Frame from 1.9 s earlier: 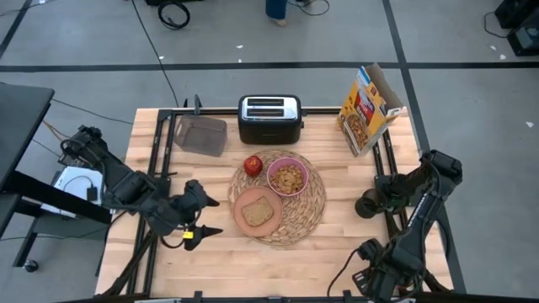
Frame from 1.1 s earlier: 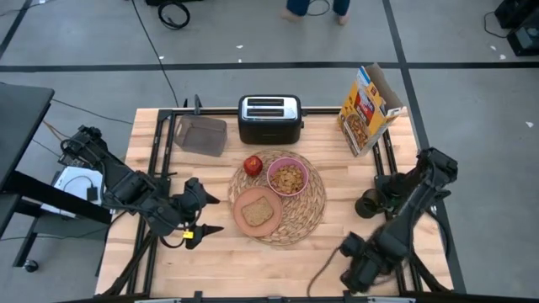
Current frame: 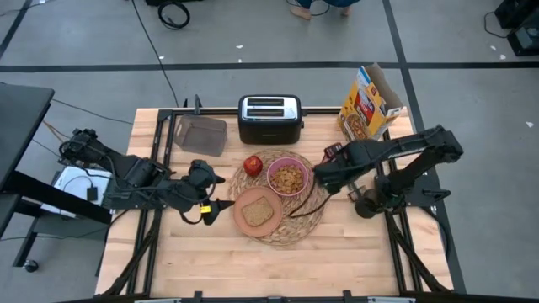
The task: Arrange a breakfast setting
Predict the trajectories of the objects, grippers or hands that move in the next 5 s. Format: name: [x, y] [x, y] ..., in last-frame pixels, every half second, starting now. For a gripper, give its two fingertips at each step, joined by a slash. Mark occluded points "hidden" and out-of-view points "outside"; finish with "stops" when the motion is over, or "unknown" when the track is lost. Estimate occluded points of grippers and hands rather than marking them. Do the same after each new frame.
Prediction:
red translucent cup: [334, 158] [339, 149] [330, 145] [322, 141] stops
robot's left gripper: [226, 182]/[235, 203] [227, 171]/[239, 190] [228, 163]/[241, 181] [228, 164]/[241, 181] [228, 163]/[241, 181] [228, 162]/[241, 179] [233, 171]/[242, 191] [234, 178]/[241, 201] [232, 188]/[237, 212] stops
robot's right gripper: [340, 177]/[340, 176] [351, 161]/[350, 160] [335, 150]/[335, 150] [330, 148]/[330, 147] [330, 147]/[326, 144] [328, 140]/[324, 133] [361, 188]/[363, 182] [379, 210]/[387, 207] [401, 212]/[409, 210] [404, 212]/[413, 211] [397, 212]/[405, 212]

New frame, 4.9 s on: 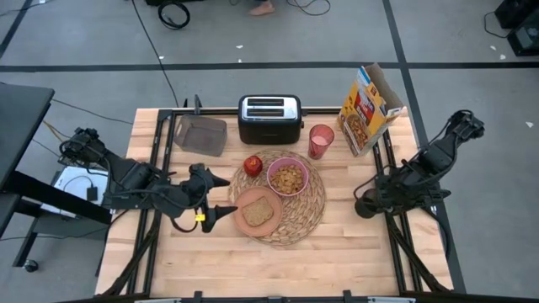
metal spoon: hidden hidden hidden hidden [378, 201] [360, 219] [342, 228] [324, 233] [300, 234] [291, 228] [281, 221]
robot's left gripper: [231, 184]/[238, 208] [231, 184]/[238, 208] [231, 185]/[238, 208] [231, 185]/[238, 208] [231, 184]/[238, 208] [235, 198]/[235, 223] [258, 224]/[251, 246] [275, 239]/[272, 260] [291, 223]/[291, 245] [295, 198]/[298, 220] [298, 193]/[302, 207]
robot's right gripper: [397, 212]/[405, 212] [392, 213]/[401, 214] [392, 215]/[396, 215] [392, 211]/[393, 211] [401, 206]/[402, 206] [397, 215]/[397, 215] [359, 234]/[359, 234] [329, 233]/[329, 233] [314, 213]/[314, 213] [309, 201]/[309, 200] [300, 197]/[300, 197]

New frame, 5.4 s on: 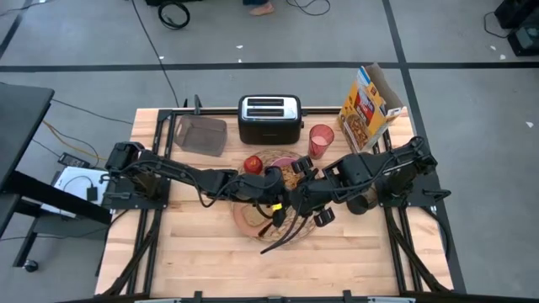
metal spoon: [277, 217] [273, 203] [269, 188] [263, 181] [259, 185] [261, 191] [280, 212] [307, 223] [315, 208] [313, 198] [313, 196]
robot's left gripper: [302, 195]/[302, 196] [286, 171]/[287, 172] [272, 131]/[272, 132] [266, 140]/[267, 140] [262, 144]/[262, 145] [262, 146]/[263, 148] [234, 185]/[235, 203] [218, 218]/[215, 236] [217, 227]/[213, 245] stops
robot's right gripper: [298, 197]/[298, 195] [311, 196]/[313, 185] [276, 220]/[280, 211] [266, 214]/[269, 204] [252, 212]/[254, 206] [254, 211]/[254, 210] [277, 252]/[277, 252] [303, 255]/[303, 255] [318, 231]/[318, 232] [310, 220]/[310, 220] [312, 217]/[314, 217]

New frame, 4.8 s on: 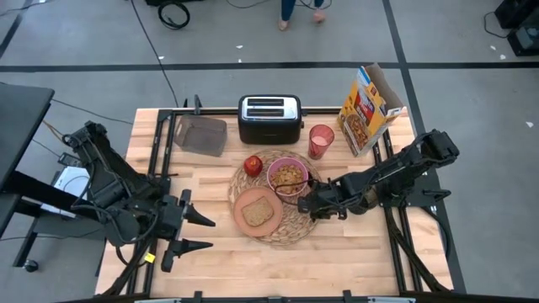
robot's left gripper: [217, 227]/[213, 245] [217, 227]/[213, 246] [217, 227]/[213, 246] [217, 228]/[212, 247] [218, 220]/[215, 239] [244, 173]/[247, 189] [231, 154]/[234, 168] [202, 163]/[200, 177] [209, 178]/[206, 191] [211, 183]/[208, 197] [211, 183]/[208, 197]
robot's right gripper: [310, 217]/[311, 217] [312, 217]/[317, 217] [312, 217]/[317, 217] [312, 217]/[318, 218] [307, 211]/[312, 211] [312, 179]/[312, 178] [342, 152]/[342, 150] [344, 158]/[344, 155] [329, 178]/[328, 177] [327, 169]/[327, 168] [327, 160]/[327, 159]

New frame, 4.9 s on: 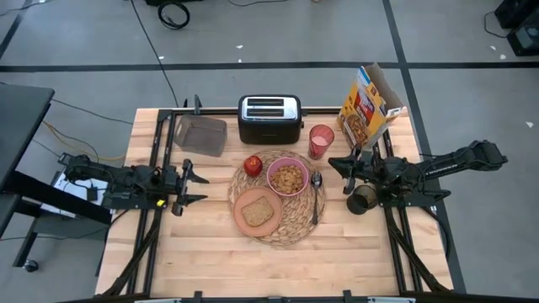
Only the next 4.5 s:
robot's left gripper: [211, 183]/[208, 197] [211, 183]/[208, 197] [211, 183]/[208, 197] [211, 183]/[208, 196] [211, 183]/[208, 196] [210, 182]/[208, 196] [210, 170]/[210, 182] stops
robot's right gripper: [328, 158]/[328, 157] [330, 149]/[331, 147] [350, 147]/[351, 145] [341, 161]/[341, 160] [335, 162]/[335, 160] stops

